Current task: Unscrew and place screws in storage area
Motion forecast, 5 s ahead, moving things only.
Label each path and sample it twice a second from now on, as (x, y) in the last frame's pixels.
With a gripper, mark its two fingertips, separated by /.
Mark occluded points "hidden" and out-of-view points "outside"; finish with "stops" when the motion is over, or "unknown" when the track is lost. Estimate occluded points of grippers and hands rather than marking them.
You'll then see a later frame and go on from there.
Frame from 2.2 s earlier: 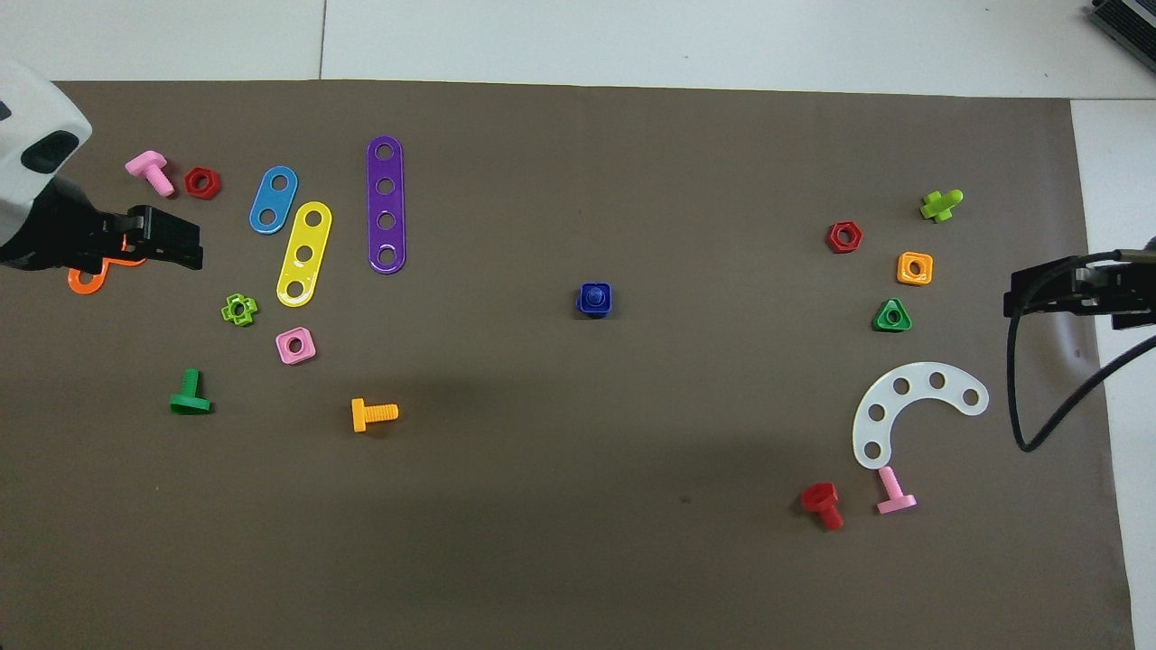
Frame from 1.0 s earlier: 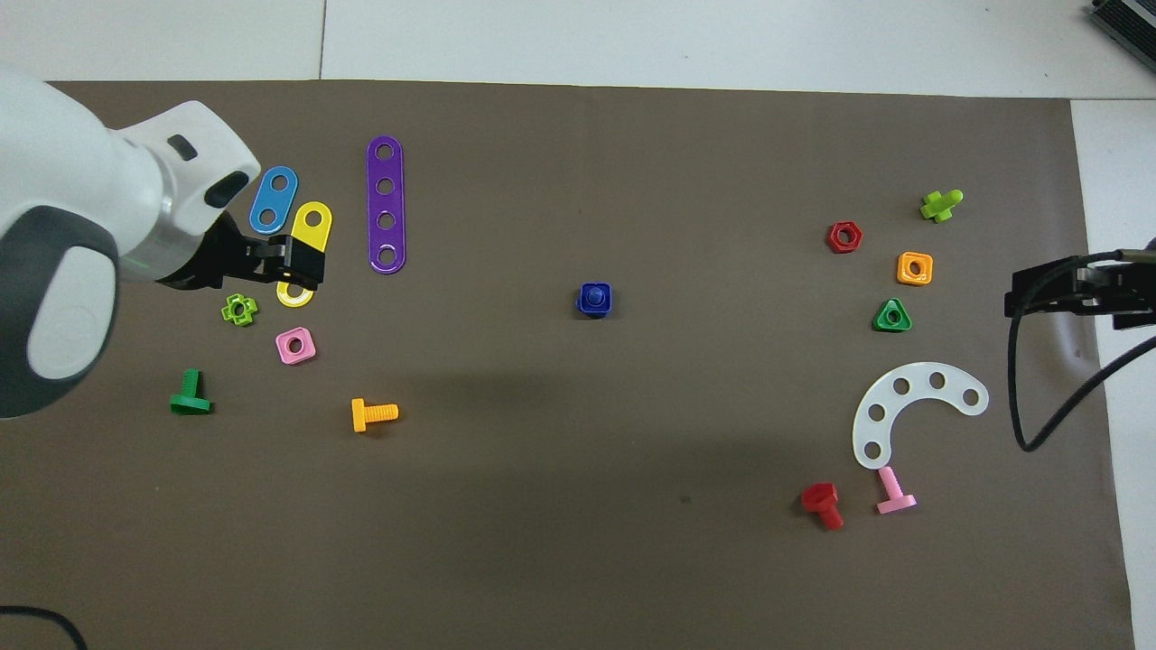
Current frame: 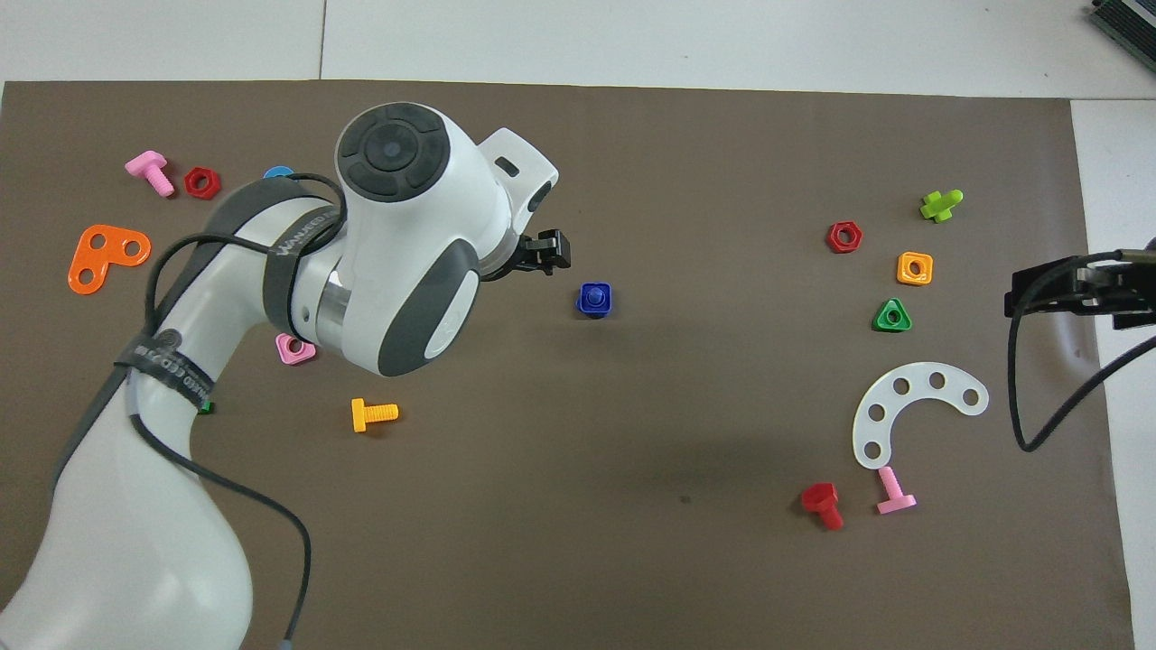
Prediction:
robot's left gripper: (544, 261)/(474, 267) (605, 262)/(539, 266) (614, 267)/(552, 267) (611, 273)/(554, 272) (624, 276)/(568, 274) (621, 278)/(567, 276) (617, 286)/(565, 283) (616, 287)/(567, 285) (612, 287)/(571, 285) stops

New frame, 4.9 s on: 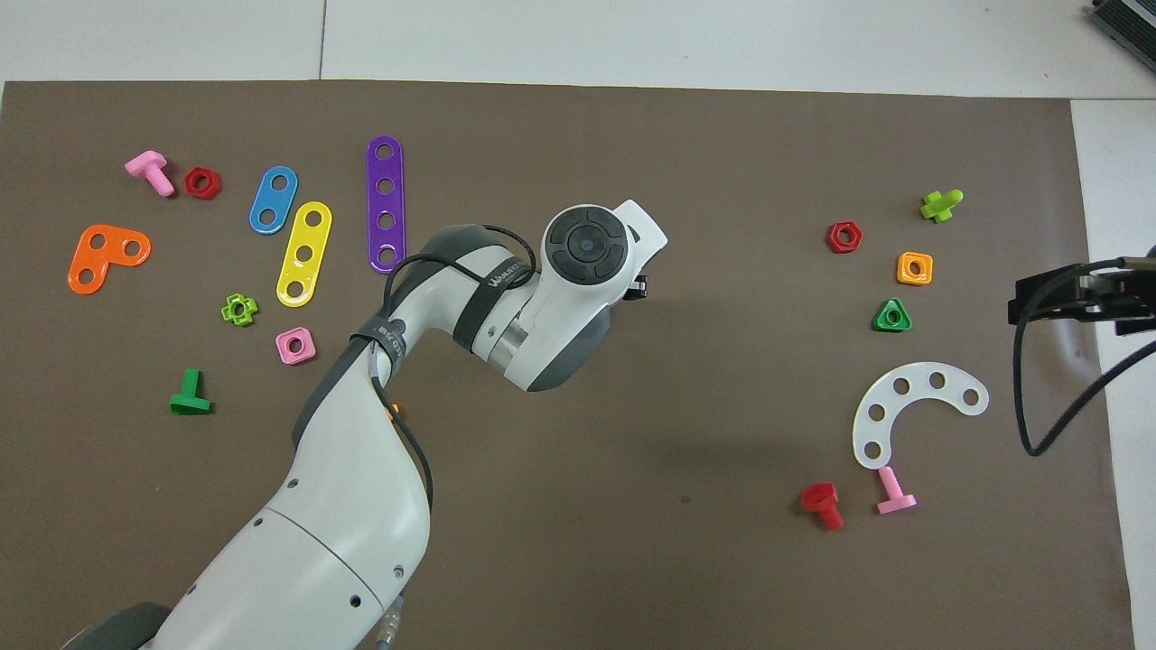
blue square nut: hidden hidden hidden (552, 265) (385, 237) (375, 271) (361, 311) stops
robot's left gripper: (607, 288)/(576, 286) (603, 289)/(573, 287) (599, 279)/(567, 279) (513, 221)/(480, 225) (399, 230)/(365, 229) (386, 289)/(354, 287) (375, 299)/(330, 296) (348, 261)/(280, 260) (238, 244)/(161, 246) (206, 241)/(118, 241) (186, 241)/(92, 241)
robot's right gripper: (1118, 323)/(1016, 313) (1119, 323)/(1017, 313) (1120, 325)/(1018, 315) (1119, 319)/(1018, 309) (1036, 297)/(937, 291) (763, 297)/(681, 287) (677, 283)/(607, 277) (632, 288)/(568, 283) (610, 300)/(572, 298) (603, 301)/(579, 299) (598, 300)/(585, 300)

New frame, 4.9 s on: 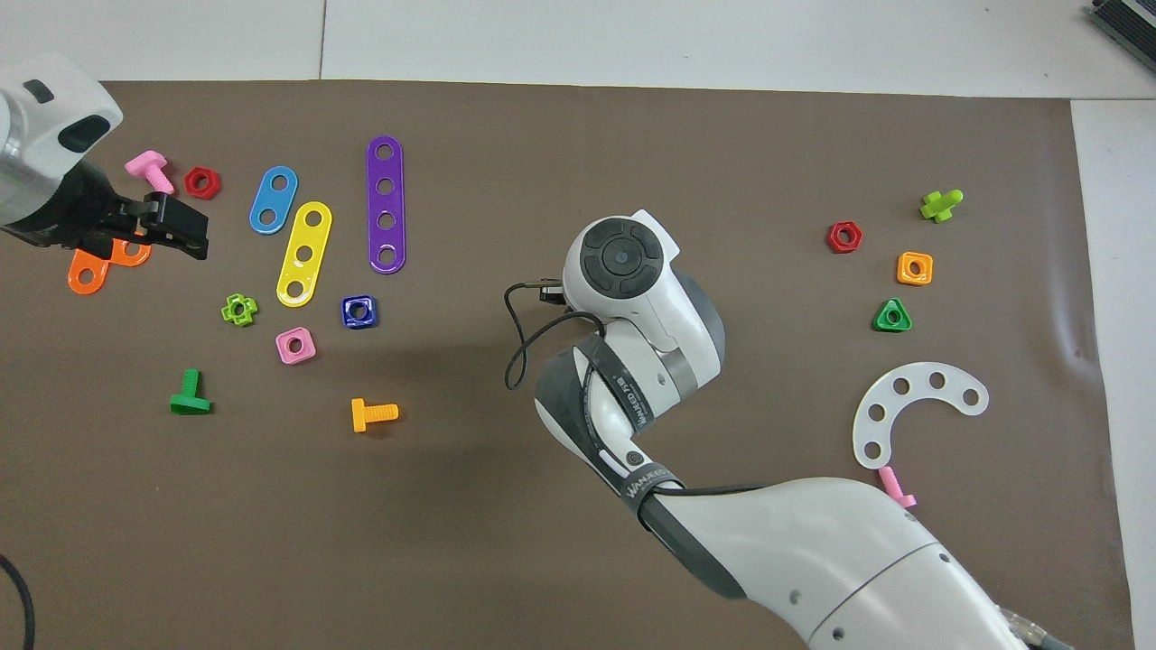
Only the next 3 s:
blue triangular-head screw: hidden hidden (788, 262) (833, 296) (826, 303) stops
robot's right gripper: (600, 301)/(583, 300) (604, 286)/(591, 285) (789, 253)/(775, 251) (846, 290)/(833, 290) (855, 305)/(823, 303) (985, 261)/(907, 249) (1112, 314)/(1010, 299)

